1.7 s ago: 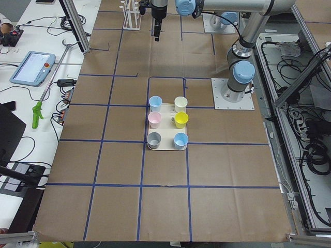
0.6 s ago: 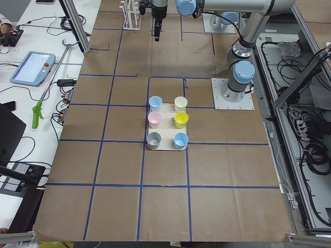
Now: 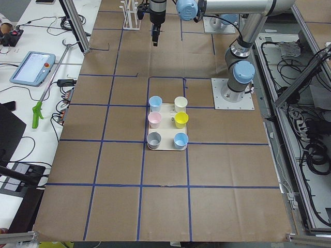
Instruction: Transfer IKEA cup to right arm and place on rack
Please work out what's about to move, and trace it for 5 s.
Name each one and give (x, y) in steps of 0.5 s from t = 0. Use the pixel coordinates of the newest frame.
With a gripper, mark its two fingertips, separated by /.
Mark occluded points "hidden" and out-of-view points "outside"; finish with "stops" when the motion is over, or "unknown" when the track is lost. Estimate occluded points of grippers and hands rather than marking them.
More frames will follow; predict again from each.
light blue cup: (156, 103) (156, 103) (156, 103) (156, 103) (156, 103) (156, 103) (155, 104) (156, 104) (156, 104) (156, 101) (156, 96)
robot's left gripper: (155, 47)/(158, 37) (158, 62)/(160, 51) (162, 80)/(163, 68) (161, 88)/(161, 76) (160, 96)/(160, 84) (160, 102)/(160, 90) (160, 105)/(161, 93) (160, 106)/(160, 94) (159, 105)/(160, 95) (158, 101)/(159, 98) (157, 96)/(157, 96)

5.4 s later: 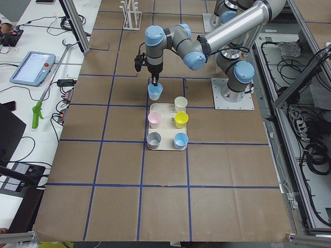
light blue cup: (155, 91) (144, 74) (133, 57) (129, 40) (133, 26) (141, 22) (148, 18) (152, 16) stops
robot's left gripper: (156, 86)/(156, 86) (150, 70)/(150, 70) (136, 56)/(136, 56) (131, 34)/(131, 34) (141, 24)/(141, 24) (148, 23)/(148, 23) (156, 16)/(156, 16) (158, 16)/(158, 16) stops
robot's right gripper: outside outside outside/(167, 6) outside/(173, 8) outside/(173, 8) (164, 1)/(172, 11) (159, 1)/(166, 12) (156, 3)/(164, 13) (153, 5)/(161, 14) (151, 6)/(159, 15) (149, 9)/(158, 18)

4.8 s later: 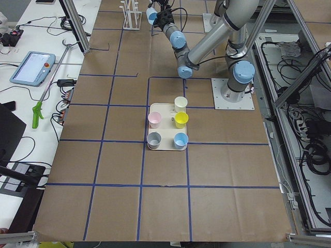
light blue cup: (152, 16) (152, 16) (152, 16) (153, 17) (153, 17) (153, 17) (147, 12) (142, 8) hidden hidden hidden
robot's left gripper: (158, 15)/(159, 15) (158, 15)/(159, 15) (158, 15)/(159, 15) (158, 15)/(159, 15) (157, 15)/(159, 14) (155, 16)/(162, 12) (149, 22)/(161, 14) (142, 28)/(154, 20) (126, 43)/(135, 32) (125, 53)/(130, 42) (139, 54)/(142, 44)
robot's right gripper: (150, 8)/(158, 18) (149, 10)/(158, 19) (149, 12)/(158, 21) (150, 14)/(156, 21) (150, 14)/(156, 20) (149, 13)/(156, 20) (147, 13)/(153, 19) (141, 8)/(146, 14) outside outside outside

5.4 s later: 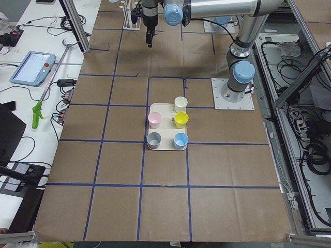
light blue cup: (114, 0) (116, 1) (119, 5) (122, 10) stops
robot's left gripper: (151, 47)/(153, 37) (160, 43)/(162, 32) (169, 50)/(171, 39) (181, 71)/(181, 59) (183, 88)/(183, 76) (179, 95)/(179, 84) (180, 101)/(180, 90) (181, 102)/(181, 91) (181, 101)/(181, 95) (181, 98)/(181, 98) (177, 96)/(177, 96)
robot's right gripper: outside (115, 1)/outside (119, 6)/(119, 1) (120, 7)/(120, 1) (119, 4)/outside outside outside outside outside outside/(147, 2) outside/(148, 4)

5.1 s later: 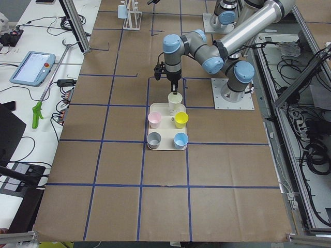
cream cup: (175, 101) (158, 86) (140, 71) (123, 56) (121, 37) (129, 25) (136, 21) (140, 17) (142, 14) stops
robot's left gripper: (175, 94)/(175, 94) (163, 78)/(163, 77) (146, 70)/(146, 70) (126, 52)/(126, 52) (126, 32)/(126, 32) (137, 23)/(137, 23) (144, 22)/(144, 22) (147, 17)/(147, 17) (149, 15)/(149, 15) stops
robot's right gripper: outside/(148, 4) outside/(148, 5) outside/(148, 6) outside/(149, 9) outside/(150, 10) outside/(149, 10) outside/(149, 10) outside/(149, 11) (142, 1)/(149, 11) (143, 2)/(149, 13) (144, 5)/(151, 15)

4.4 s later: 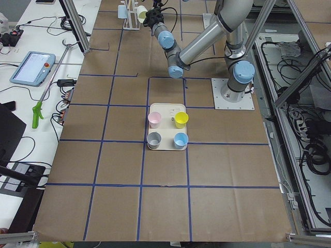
robot's left gripper: (149, 14)/(150, 14) (149, 14)/(150, 14) (150, 14)/(150, 14) (149, 14)/(150, 14) (150, 14)/(150, 14) (150, 14)/(150, 14) (149, 14)/(150, 14) (149, 14)/(150, 14) (147, 15)/(152, 12) (143, 17)/(155, 11) (137, 25)/(150, 18)
robot's right gripper: (143, 2)/(149, 12) (144, 5)/(151, 15) (143, 3)/(150, 14) (140, 5)/(148, 15) (137, 7)/(145, 17) (136, 8)/(144, 18) (137, 10)/(144, 19) (137, 12)/(143, 19) (137, 12)/(143, 19) (137, 12)/(142, 19) (135, 9)/(140, 16)

